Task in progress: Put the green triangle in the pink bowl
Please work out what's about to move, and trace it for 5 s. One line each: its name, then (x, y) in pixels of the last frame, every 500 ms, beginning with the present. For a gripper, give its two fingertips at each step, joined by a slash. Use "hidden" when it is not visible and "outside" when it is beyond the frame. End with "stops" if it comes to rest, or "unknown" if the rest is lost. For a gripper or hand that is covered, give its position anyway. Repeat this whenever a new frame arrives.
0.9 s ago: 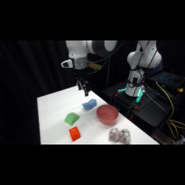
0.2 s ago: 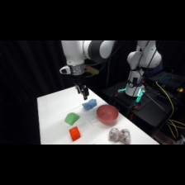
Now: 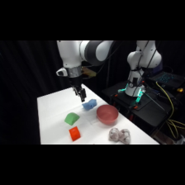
green triangle block: (72, 119) (72, 119) (72, 119) (72, 119) (72, 119) (72, 119) (72, 119) (71, 120) (70, 120) (68, 119) (66, 117)
gripper: (78, 95)/(83, 101) (71, 101)/(76, 108) (64, 105)/(69, 112) (66, 106)/(70, 113) (71, 110)/(76, 116) (71, 110)/(77, 116) (73, 112)/(78, 117) (71, 113)/(77, 118) (70, 115)/(76, 120) (71, 117)/(73, 119) (69, 116)/(71, 118)

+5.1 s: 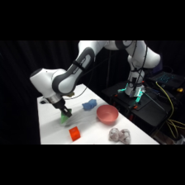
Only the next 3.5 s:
green triangle block: (65, 116) (69, 109) (82, 106) (94, 105) (99, 105) (102, 105) (104, 104) (106, 104)
gripper: (69, 115)/(70, 116) (72, 108)/(74, 110) (84, 106)/(86, 107) (96, 106)/(98, 107) (100, 105)/(102, 107) (104, 105)/(106, 106) (107, 104)/(109, 106) (105, 101)/(111, 107)

